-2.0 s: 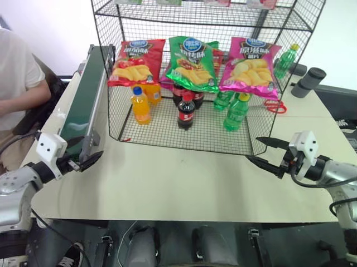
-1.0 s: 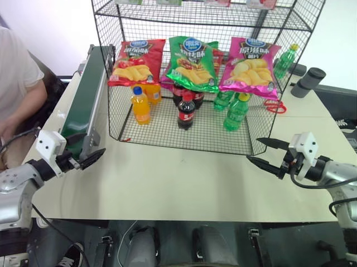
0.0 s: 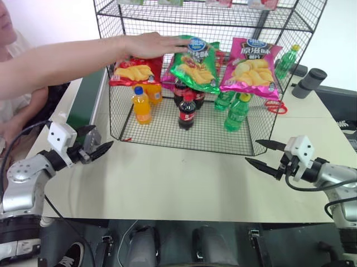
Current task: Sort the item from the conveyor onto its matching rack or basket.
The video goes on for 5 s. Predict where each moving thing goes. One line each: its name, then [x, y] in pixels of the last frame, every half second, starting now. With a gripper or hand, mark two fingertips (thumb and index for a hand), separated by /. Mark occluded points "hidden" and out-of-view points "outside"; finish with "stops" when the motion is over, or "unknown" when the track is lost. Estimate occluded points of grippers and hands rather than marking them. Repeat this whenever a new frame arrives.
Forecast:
green chip bag: [195, 65] [117, 73] [46, 66] [93, 42] [101, 56] [98, 61] [94, 70] [89, 79] [83, 91] [79, 104] [73, 118]
left gripper: [96, 126]/[114, 141] [101, 125]/[118, 141] [104, 129]/[120, 145] [106, 132]/[121, 148] [109, 137]/[123, 153] [105, 137]/[121, 153] [88, 140]/[108, 157] [70, 143]/[95, 160] [40, 148]/[59, 170] [33, 148]/[52, 168] [38, 148]/[56, 168]
right gripper: [255, 141]/[245, 158] [257, 144]/[246, 161] [256, 145]/[246, 162] [254, 144]/[244, 162] [252, 143]/[242, 161] [242, 141]/[233, 160] [206, 146]/[202, 168] [171, 150]/[170, 177] [170, 146]/[169, 172] [171, 144]/[168, 169] [171, 142]/[168, 168]
hand on the right: [181, 51]/[188, 50] [109, 57]/[118, 54] [44, 40]/[51, 39] [95, 48]/[98, 44] [106, 65]/[111, 60] [92, 60]/[100, 56] outside outside outside outside outside

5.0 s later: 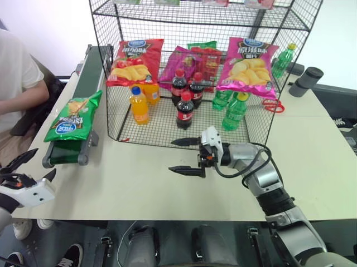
green chip bag: [73, 118] [68, 136] [68, 147] [66, 140] [114, 149] [164, 137] [185, 132] [187, 134] [188, 135] [192, 116] [199, 56]
left gripper: [38, 148]/[56, 168] [42, 145]/[59, 165] [62, 150]/[64, 159] [63, 146]/[65, 152] [98, 154]/[100, 160] [153, 137]/[149, 135] [164, 126]/[160, 124] [159, 124]/[153, 120] [154, 123]/[146, 115] [145, 131]/[139, 120] [146, 131]/[135, 117]
right gripper: [171, 142]/[168, 168] [171, 144]/[168, 169] [170, 142]/[167, 168] [171, 144]/[168, 169] [186, 146]/[184, 171] [213, 158]/[216, 174] [220, 147]/[224, 151] [212, 149]/[216, 151] [204, 151]/[207, 151] [204, 134]/[207, 135] [210, 78]/[212, 84]

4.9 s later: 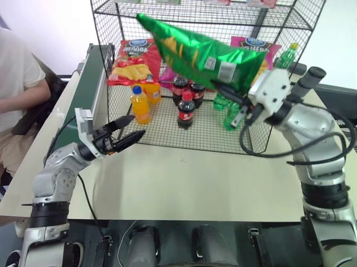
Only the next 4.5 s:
green chip bag: [201, 56] [192, 59] [191, 58] [190, 55] [186, 52] [186, 55] [187, 58] stops
left gripper: [146, 131]/[135, 116] [147, 134]/[136, 121] [148, 134]/[136, 122] [148, 134]/[137, 122] [150, 133]/[138, 122] [150, 134]/[137, 123] [150, 135]/[137, 124] [150, 135]/[136, 124] [149, 134]/[135, 124] [146, 135]/[131, 125]
right gripper: [211, 81]/[213, 86] [209, 69]/[209, 75] [206, 58]/[205, 65] [200, 46]/[198, 54] [190, 38]/[187, 46] [187, 43]/[181, 51] [184, 48]/[175, 55] [184, 51]/[169, 59] [174, 40]/[153, 58] [189, 52]/[165, 71]

